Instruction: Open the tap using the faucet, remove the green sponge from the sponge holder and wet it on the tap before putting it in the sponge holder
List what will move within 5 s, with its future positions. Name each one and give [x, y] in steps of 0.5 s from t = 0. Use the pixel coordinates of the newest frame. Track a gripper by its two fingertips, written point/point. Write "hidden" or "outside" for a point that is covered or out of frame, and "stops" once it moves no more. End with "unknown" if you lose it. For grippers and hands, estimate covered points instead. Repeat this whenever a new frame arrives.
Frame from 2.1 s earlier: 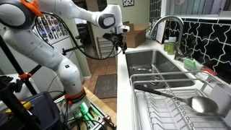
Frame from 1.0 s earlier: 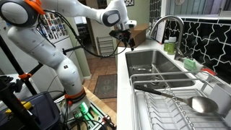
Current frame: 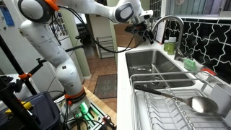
gripper: [153, 44]/[146, 41] [174, 43]/[167, 41] [180, 47]/[172, 44] [179, 47]/[171, 44] [181, 48]/[173, 45] [183, 51]/[175, 48] [186, 51]/[177, 48] [188, 52]/[179, 49] [189, 52]/[180, 50] [184, 54]/[176, 50] [183, 51]/[177, 47]

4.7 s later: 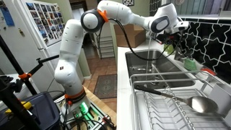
gripper: [183, 53]/[175, 49] [185, 50]/[180, 45] [189, 50]/[184, 44] [191, 51]/[185, 45] [192, 59]/[188, 52] [192, 62]/[191, 54] [191, 63]/[192, 57] [191, 64]/[192, 59] [192, 63]/[194, 58] [192, 63]/[193, 62] [191, 63]/[192, 62]

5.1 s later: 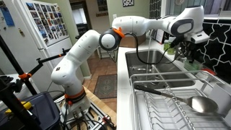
green sponge: [191, 65] [192, 66] [192, 66] [193, 66] [194, 62] [195, 59] [195, 57] [196, 51] [186, 40] [171, 39] [171, 39]
white sponge holder: [193, 67] [193, 67] [193, 67] [193, 67] [192, 66] [190, 65] stops
gripper: [191, 64]/[193, 62] [191, 66]/[194, 61] [192, 66]/[193, 63] [193, 65]/[194, 63] [194, 64]/[194, 63] [195, 57]/[195, 57] [196, 53]/[196, 53] [198, 47]/[198, 47] [186, 37]/[186, 36] [173, 36]/[173, 36] [173, 36]/[173, 36]

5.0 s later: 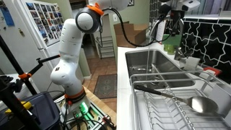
green sponge: [171, 39] [165, 43] [158, 47] [157, 47] [155, 47] [153, 46] [152, 45] [151, 45] [151, 47] stops
gripper: [173, 36]/[173, 36] [166, 40]/[166, 39] [161, 45]/[161, 44] [161, 46]/[161, 46] [157, 47]/[157, 47] [156, 46]/[156, 46] [154, 45]/[154, 45] [154, 46]/[154, 46] [153, 47]/[153, 47] stops

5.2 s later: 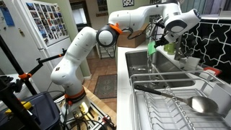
green sponge: [152, 48] [159, 50] [166, 53] [180, 55] [191, 58] [189, 62] stops
gripper: [155, 48]/[155, 48] [157, 50]/[157, 50] [167, 51]/[168, 51] [184, 50]/[184, 50] [192, 54]/[193, 54] [191, 58]/[191, 58] [190, 56]/[195, 52] [187, 53]/[193, 47] [174, 38]/[175, 33] [162, 34]/[159, 31] [165, 33]/[158, 31]

